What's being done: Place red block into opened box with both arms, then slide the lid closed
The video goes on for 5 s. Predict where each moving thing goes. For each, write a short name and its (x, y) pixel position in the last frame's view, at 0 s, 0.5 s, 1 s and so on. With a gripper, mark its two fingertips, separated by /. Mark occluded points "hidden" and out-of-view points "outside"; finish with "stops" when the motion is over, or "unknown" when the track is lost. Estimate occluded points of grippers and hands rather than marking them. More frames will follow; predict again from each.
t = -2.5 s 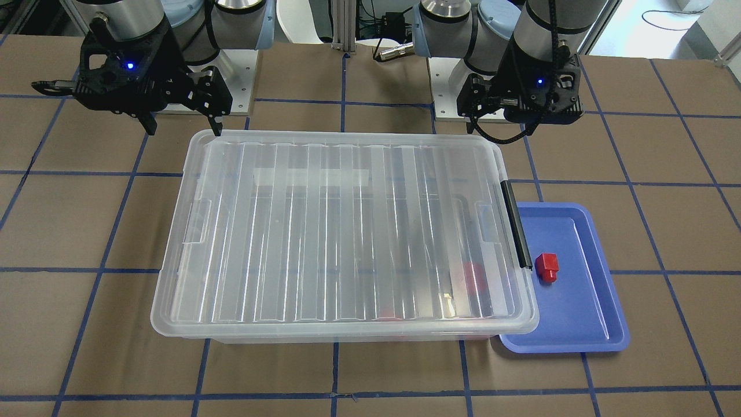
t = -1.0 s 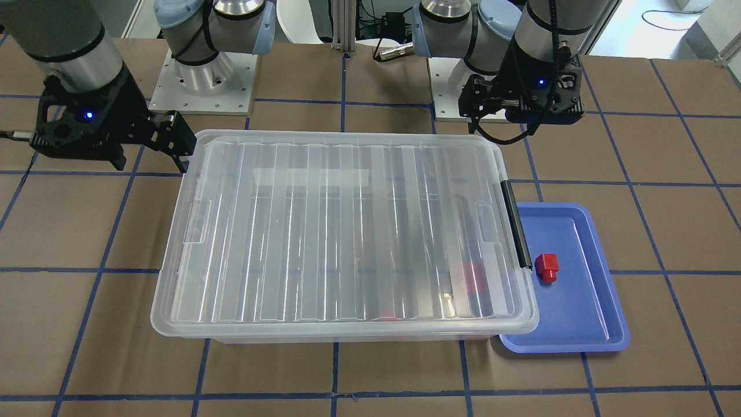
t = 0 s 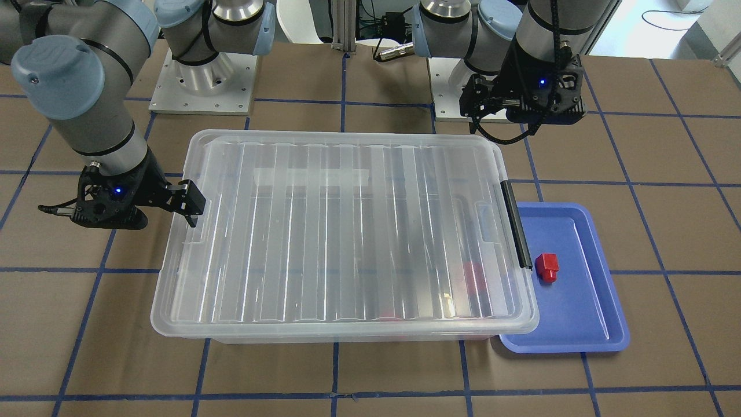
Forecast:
clear plastic lid: (346, 232) (329, 232) (311, 232) (282, 231) (253, 230) (232, 229) (223, 229) (215, 228) stops
red block: (548, 268) (548, 268) (548, 268) (548, 268) (548, 268) (548, 268) (548, 268) (548, 268) (553, 269) (563, 264) (580, 239)
robot's left gripper: (528, 132)/(474, 130) (545, 137)/(492, 136) (594, 155)/(541, 151) (634, 192)/(582, 182) (619, 222)/(573, 210) (594, 245)/(553, 233) (578, 261)/(540, 253) (571, 268)/(535, 263) (557, 269)/(540, 266) (566, 269)/(551, 266) (601, 244)/(584, 240)
robot's right gripper: (193, 223)/(141, 221) (178, 231)/(127, 228) (150, 232)/(98, 230) (123, 231)/(71, 229) (92, 229)/(40, 225) (64, 226)/(12, 221) (48, 222)/outside (41, 218)/outside (19, 146)/outside (44, 119)/outside (158, 130)/(95, 125)

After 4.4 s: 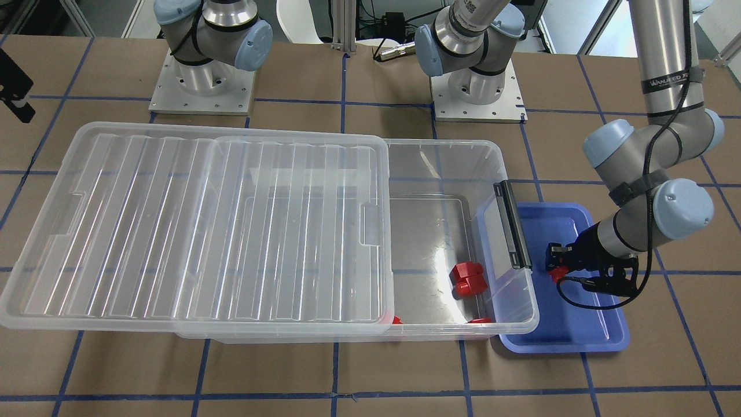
red block: (558, 271) (575, 246) (586, 222) (535, 221) (485, 219) (447, 228) (437, 247) (433, 257) stops
robot's left gripper: (560, 269)/(546, 267) (593, 254)/(577, 251) (590, 217)/(570, 214) (504, 197)/(484, 196) (460, 212)/(442, 212) (445, 229)/(429, 228) (441, 244)/(425, 243) (437, 254)/(422, 253) (436, 256)/(421, 256) (439, 257)/(417, 256) (453, 258)/(418, 257)
robot's right gripper: (28, 119)/outside (127, 125)/(63, 120) (190, 142)/(127, 138) (192, 144)/(130, 140) (192, 144)/(129, 141) (191, 144)/(129, 141) (191, 144)/(129, 141) (191, 144)/(128, 141) stops

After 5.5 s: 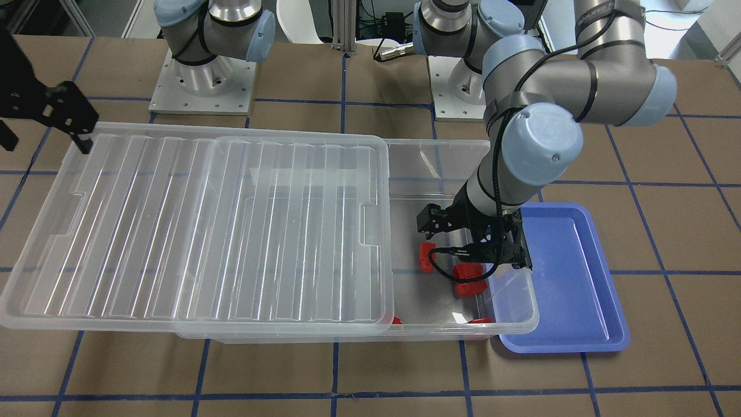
clear plastic lid: (212, 228) (212, 228) (212, 228) (212, 228) (212, 228) (241, 229) (286, 231) (325, 232) (334, 232) stops
robot's left gripper: (475, 236)/(428, 235) (517, 172)/(463, 172) (530, 133)/(475, 132) (530, 127)/(476, 125) (533, 125)/(480, 124) (532, 127)/(479, 126) stops
robot's right gripper: (89, 149)/(20, 145) outside outside (8, 182)/outside (34, 195)/outside (64, 205)/(14, 204) (115, 214)/(65, 214) (156, 219)/(104, 222) (163, 220)/(112, 223) (154, 218)/(99, 222) (132, 160)/(69, 162)

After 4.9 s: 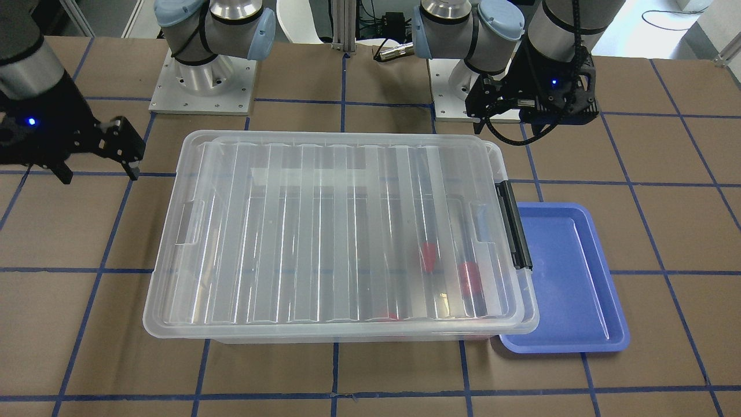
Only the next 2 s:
robot's right gripper: (134, 174)/(72, 177) (138, 122)/(73, 125) (184, 114)/(121, 117) (192, 116)/(129, 119) (191, 117)/(128, 120)

